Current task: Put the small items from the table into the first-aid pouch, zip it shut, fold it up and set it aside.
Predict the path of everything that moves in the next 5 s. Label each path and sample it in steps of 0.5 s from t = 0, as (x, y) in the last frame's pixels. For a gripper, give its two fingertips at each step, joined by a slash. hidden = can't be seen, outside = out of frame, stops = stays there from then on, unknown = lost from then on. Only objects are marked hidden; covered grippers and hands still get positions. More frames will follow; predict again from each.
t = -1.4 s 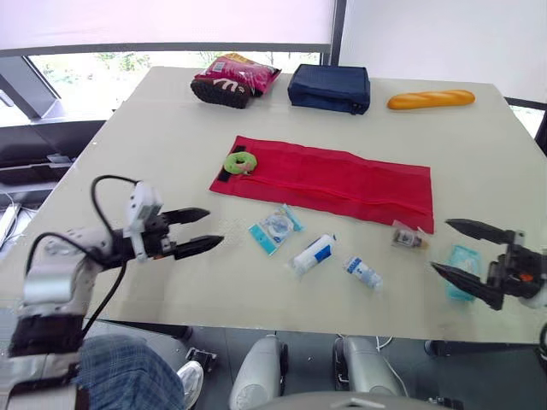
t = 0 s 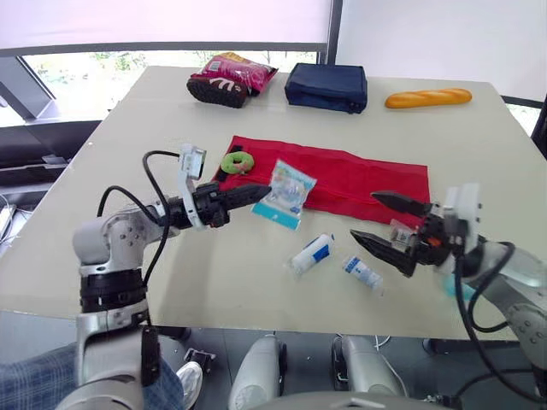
red fabric first-aid pouch: (320, 181) (320, 181) (320, 181) (320, 181) (321, 180) (324, 178) (326, 178) (327, 177) (334, 182) (342, 189) (342, 189)
green plush donut: (235, 163) (235, 163) (235, 163) (235, 163) (236, 162) (239, 160) (242, 158) (243, 156) (251, 171) (261, 190) (259, 189)
clear and blue flat packet: (285, 195) (305, 171) (318, 162) (320, 172) (333, 177) (352, 185) (356, 186) stops
left gripper: (272, 188)/(270, 190) (291, 165)/(289, 169) (303, 158)/(301, 162) (304, 168)/(302, 171) (276, 163)/(285, 173) (238, 156)/(257, 176) (248, 160)/(256, 180) (251, 162)/(256, 178) (256, 177)/(260, 188) (262, 196)/(265, 202) (265, 192)/(276, 205)
right gripper: (370, 194)/(350, 231) (339, 177)/(335, 197) (325, 167)/(329, 175) (332, 169)/(335, 174) (343, 176)/(346, 181) (361, 184)/(364, 189) (365, 185)/(368, 190) stops

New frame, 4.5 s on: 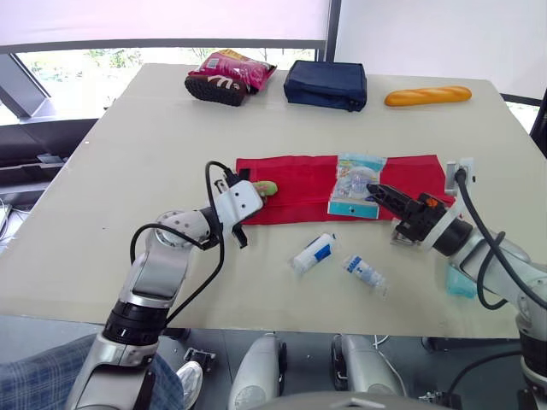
red fabric first-aid pouch: (342, 189) (342, 189) (342, 189) (341, 188) (341, 187) (339, 187) (345, 190) (369, 186) (367, 186) (364, 185) (361, 178)
green plush donut: (261, 190) (259, 189) (257, 189) (257, 186) (257, 184) (253, 182) (256, 191) hidden hidden (279, 184) (280, 175)
clear and blue flat packet: (356, 186) (357, 187) (358, 188) (358, 188) (358, 187) (356, 188) (339, 198) (309, 223) (305, 221) (303, 215) (303, 192)
left gripper: (262, 196)/(265, 202) (265, 192)/(276, 205) (268, 188)/(287, 208) (269, 191)/(282, 206) (270, 194)/(277, 204) (268, 197)/(271, 202) (274, 200)/(276, 204) (300, 194)/(300, 197) (302, 196)/(303, 200) (305, 197)/(305, 200) (307, 191)/(306, 194)
right gripper: (366, 185)/(368, 190) (367, 186)/(369, 190) (368, 187)/(369, 191) (368, 187)/(369, 191) (368, 186)/(369, 191) (365, 187)/(367, 193) (349, 197)/(350, 204) (316, 217)/(319, 222) (311, 215)/(313, 219) (308, 210)/(309, 214) (308, 193)/(308, 197)

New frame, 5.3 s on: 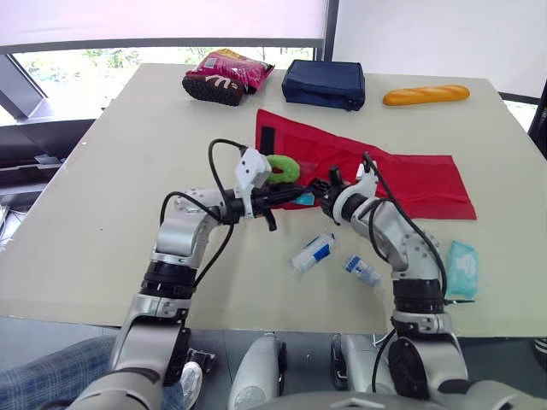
red fabric first-aid pouch: (359, 173) (368, 177) (374, 180) (372, 178) (366, 181) (348, 186) (329, 188) (319, 190) stops
green plush donut: (281, 169) (288, 174) (295, 181) (293, 195) (274, 194) (249, 194) (227, 188) (214, 184) hidden hidden hidden
clear and blue flat packet: (303, 179) (310, 179) (316, 181) (310, 182) (295, 181) (273, 183) (256, 181) (245, 180) hidden hidden hidden
left gripper: (308, 188)/(307, 190) (317, 189)/(316, 192) (323, 189)/(322, 193) (318, 185)/(318, 189) (305, 191)/(304, 193) (277, 197)/(278, 202) (254, 190)/(259, 205) (254, 185)/(261, 206) (289, 184)/(294, 204) (305, 188)/(307, 200) (306, 192)/(307, 197)
right gripper: (309, 183)/(308, 187) (317, 184)/(316, 188) (323, 183)/(322, 188) (319, 180)/(317, 186) (320, 191)/(315, 200) (363, 204)/(364, 215) (399, 210)/(385, 237) (422, 211)/(398, 248) (428, 204)/(399, 239) (410, 208)/(386, 247) (366, 219)/(359, 262)

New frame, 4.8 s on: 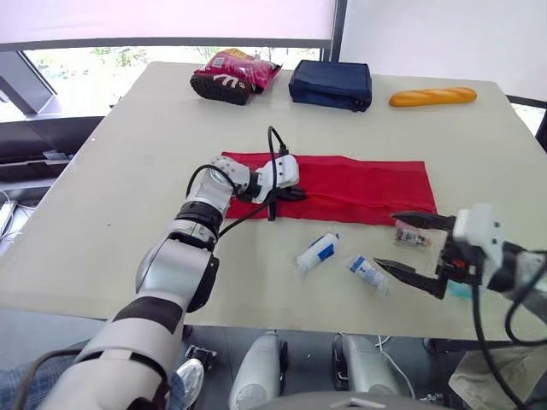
red fabric first-aid pouch: (323, 189) (323, 189) (324, 189) (328, 190) (336, 191) (346, 194) (351, 197) (349, 197) stops
large white bandage roll with blue label: (312, 254) (312, 254) (315, 254) (318, 226) (346, 209) (345, 199) (341, 193) stops
left gripper: (306, 193)/(307, 197) (306, 191)/(307, 196) (309, 193)/(309, 196) (315, 192)/(315, 196) (325, 191)/(325, 194) (333, 195)/(333, 198) (337, 198)/(337, 202) (336, 199)/(336, 202) (333, 199)/(333, 203) stops
right gripper: (391, 215)/(373, 259) (328, 224)/(338, 266) (317, 234)/(327, 256) (335, 220)/(332, 228) (359, 213)/(355, 219) (355, 206)/(351, 211) (346, 201)/(342, 205) (343, 198)/(338, 202) (356, 209)/(347, 221) (368, 219)/(355, 239) (355, 211)/(346, 223)

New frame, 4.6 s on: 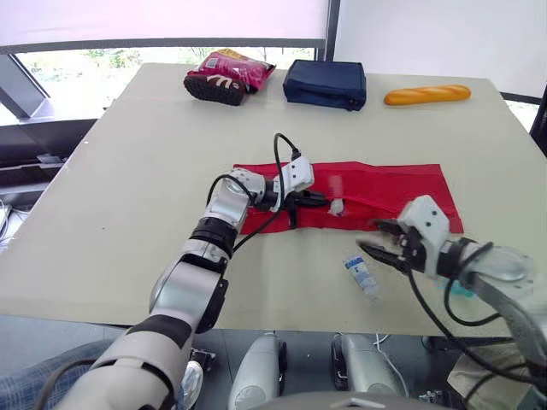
small wrapped bandage roll: (363, 277) (363, 277) (363, 277) (363, 277) (363, 277) (363, 277) (363, 277) (364, 275) (363, 233) (363, 216) (368, 217)
right gripper: (371, 221)/(357, 243) (351, 208)/(343, 219) (339, 200)/(334, 204) (368, 214)/(359, 226) (474, 240)/(454, 286) (491, 249)/(476, 300) (386, 268)/(365, 307) (377, 279)/(371, 288) (376, 241)/(370, 247) (376, 225)/(370, 231) (379, 225)/(374, 230)

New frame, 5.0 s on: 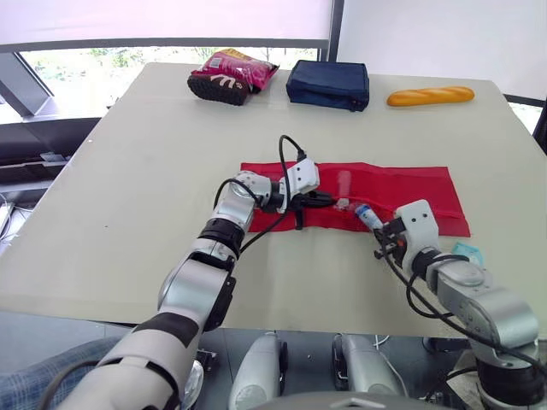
large white bandage roll with blue label: (344, 190) (342, 190) (332, 186) (332, 186) (331, 186) (330, 186) (329, 186) (330, 186) (334, 186) (337, 186) (344, 187)
small wrapped bandage roll: (368, 217) (361, 197) (347, 188) (346, 187) (345, 186) (345, 186) (344, 186) (345, 185) (349, 185) (352, 185) (361, 186)
small brown bottle in clear bag: hidden hidden hidden hidden (412, 237) (412, 237) (412, 237) (411, 238) (407, 238) (404, 239) (386, 223)
right gripper: (379, 225)/(374, 230) (368, 201)/(362, 206) (353, 193)/(349, 198) (353, 202)/(342, 212) (365, 211)/(347, 228) (422, 226)/(401, 251) (479, 241)/(455, 275) (498, 248)/(475, 284) (461, 246)/(445, 271) (424, 244)/(415, 257) (397, 226)/(390, 234)

